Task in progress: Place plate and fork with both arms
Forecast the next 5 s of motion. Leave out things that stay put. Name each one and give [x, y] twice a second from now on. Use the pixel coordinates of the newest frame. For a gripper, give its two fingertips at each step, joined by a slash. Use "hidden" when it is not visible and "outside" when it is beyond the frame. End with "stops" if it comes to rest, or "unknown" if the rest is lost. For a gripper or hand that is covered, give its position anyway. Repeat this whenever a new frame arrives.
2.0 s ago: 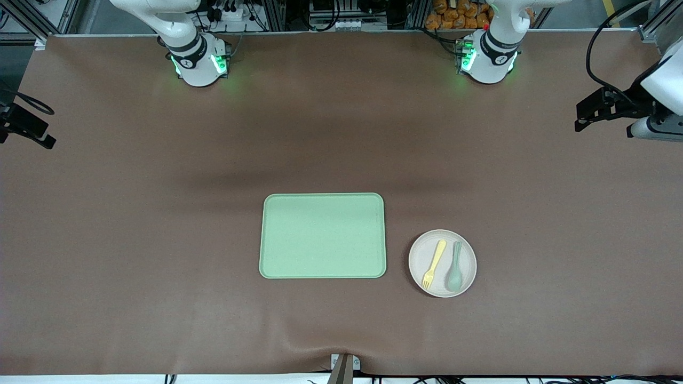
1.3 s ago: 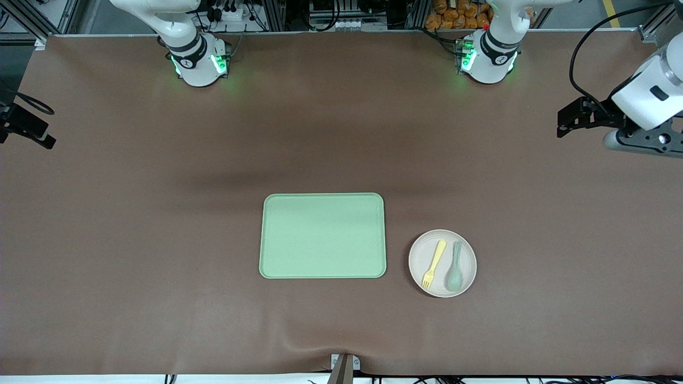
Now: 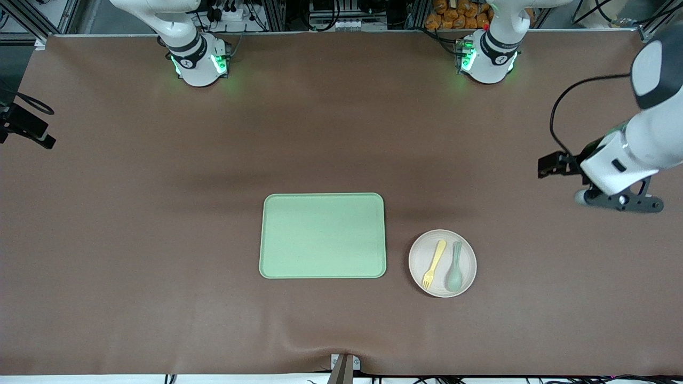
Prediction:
beige round plate: [443, 263] [443, 263] [443, 263] [443, 263] [443, 263] [442, 264] [442, 265] [441, 266] [412, 259] [383, 253] [355, 246]
yellow fork: [434, 265] [434, 265] [434, 265] [434, 265] [434, 265] [434, 265] [433, 266] [432, 267] [403, 260] [374, 254] [346, 248]
grey-green spoon: [455, 268] [455, 268] [455, 268] [455, 268] [455, 268] [454, 269] [454, 270] [454, 271] [426, 263] [398, 255] [370, 247]
robot's left gripper: [540, 175]/[581, 181] [515, 215]/[550, 218] [481, 243]/[511, 241] [476, 261]/[505, 259] [470, 264]/[498, 262] [464, 262]/[491, 261] [464, 261]/[474, 261] [469, 266]/[471, 266] [465, 268]/[467, 268] [442, 263]/[444, 262] [380, 234]/[382, 233]

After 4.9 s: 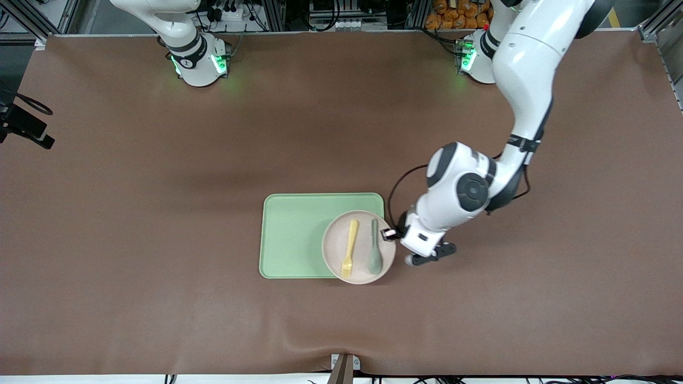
beige round plate: [359, 247] [337, 241] [322, 237] [324, 240] stops
yellow fork: [350, 249] [329, 243] [314, 240] [317, 243] stops
grey-green spoon: [375, 249] [352, 241] [337, 236] [340, 239] [343, 243] stops
robot's left gripper: [390, 238]/[391, 238] [353, 229]/[355, 229] [347, 224]/[348, 223] [350, 226]/[351, 225] [352, 231]/[359, 228] [358, 246]/[383, 236] [424, 251]/[454, 239] [502, 239]/[535, 230] [542, 217]/[580, 210] [551, 167]/[594, 167] [561, 134]/[606, 140]
robot's right gripper: [5, 139]/[50, 145] [6, 140]/[51, 146] [9, 142]/[53, 148] [41, 161]/[83, 165] [82, 183]/[122, 184] [108, 196]/[147, 194] [163, 209]/[201, 212] [235, 230]/[269, 235] [285, 240]/[313, 242] [298, 243]/[321, 245] [305, 245]/[325, 246]

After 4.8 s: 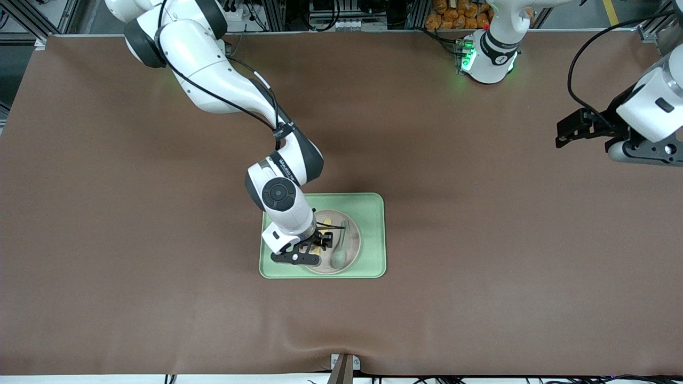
yellow fork: [319, 243] [319, 243] [319, 243] [319, 243] [318, 243] [314, 242] [285, 245] [277, 243] [283, 239] stops
robot's left gripper: [558, 145]/[603, 149] [569, 122]/[615, 129] [571, 125]/[618, 133] [566, 124]/[613, 133] [559, 123]/[606, 132] [559, 123]/[605, 132] [559, 126]/[606, 135] [559, 130]/[605, 139] [559, 133]/[606, 142] stops
robot's right gripper: [302, 247]/[324, 248] [308, 244]/[325, 245] [309, 243]/[326, 244] [312, 242]/[326, 243] [317, 243]/[320, 244] [316, 243]/[319, 243] [283, 254]/[285, 254] [278, 247]/[280, 248] [281, 238]/[284, 238] [279, 237]/[287, 237] [261, 238]/[286, 237]

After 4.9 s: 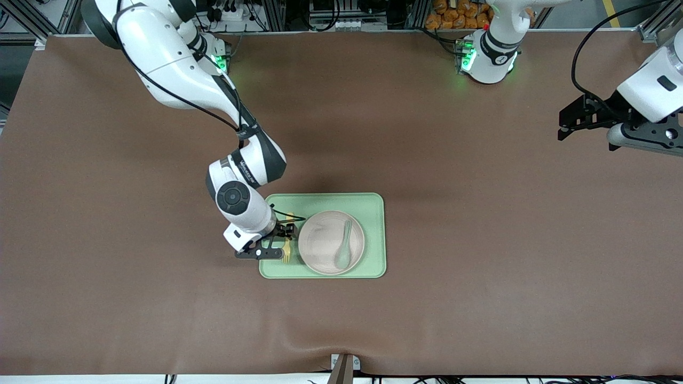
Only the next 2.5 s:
robot's right gripper: [265, 238]/[289, 238] [227, 241]/[258, 242] [171, 237]/[205, 240] [115, 212]/[154, 215] [81, 185]/[124, 190] [79, 152]/[122, 157]

